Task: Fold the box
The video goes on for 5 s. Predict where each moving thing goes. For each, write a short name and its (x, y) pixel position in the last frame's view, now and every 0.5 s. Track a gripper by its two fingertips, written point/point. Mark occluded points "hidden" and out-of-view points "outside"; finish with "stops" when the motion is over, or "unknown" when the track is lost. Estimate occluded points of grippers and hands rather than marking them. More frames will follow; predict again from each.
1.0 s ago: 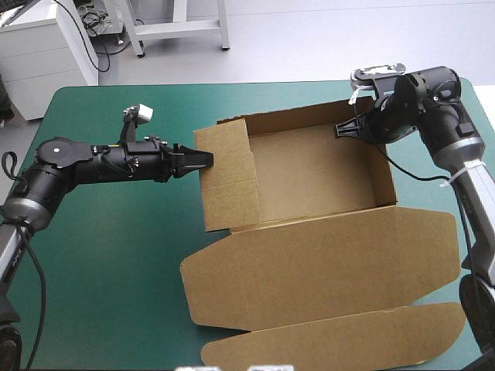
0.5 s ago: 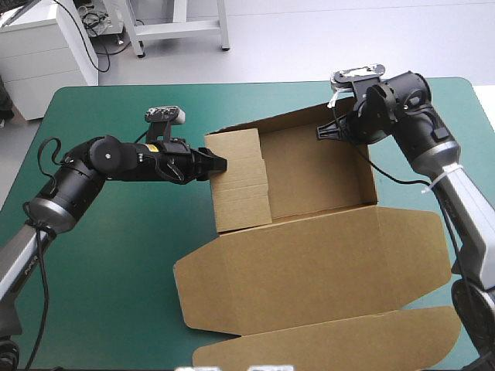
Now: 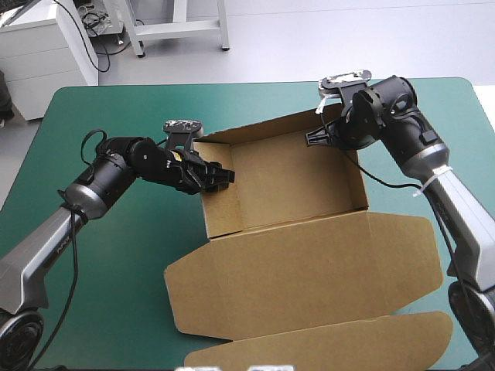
brown cardboard box: (300, 244) (284, 247) (269, 250) (267, 251) (274, 251) (282, 251) (282, 250) (282, 249) (283, 248) (284, 247) (287, 246)
left gripper: (226, 182)/(223, 186) (217, 180)/(213, 184) (208, 179)/(204, 181) (209, 179)/(205, 180) (218, 179)/(214, 181) (227, 179)/(222, 182) (229, 177)/(224, 181) (220, 155)/(215, 159) (188, 181)/(186, 186) (146, 242)/(148, 247) (104, 302)/(110, 308)
right gripper: (345, 148)/(352, 146) (334, 157)/(340, 156) (322, 166)/(329, 166) (317, 169)/(323, 169) (315, 166)/(321, 166) (313, 164)/(318, 164) (315, 161)/(321, 162) (323, 147)/(329, 148) (329, 145)/(335, 146) (331, 155)/(338, 155) (335, 165)/(342, 164)

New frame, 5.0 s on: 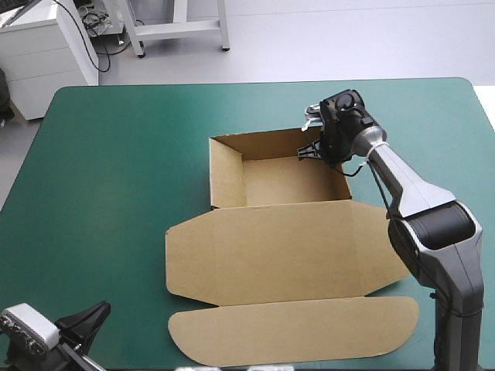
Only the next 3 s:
brown cardboard box: (286, 247) (372, 219) (424, 223) stops
right gripper: (334, 165)/(341, 164) (438, 161)/(445, 162) outside outside outside (422, 149)/(460, 151) (419, 230)/(453, 226)

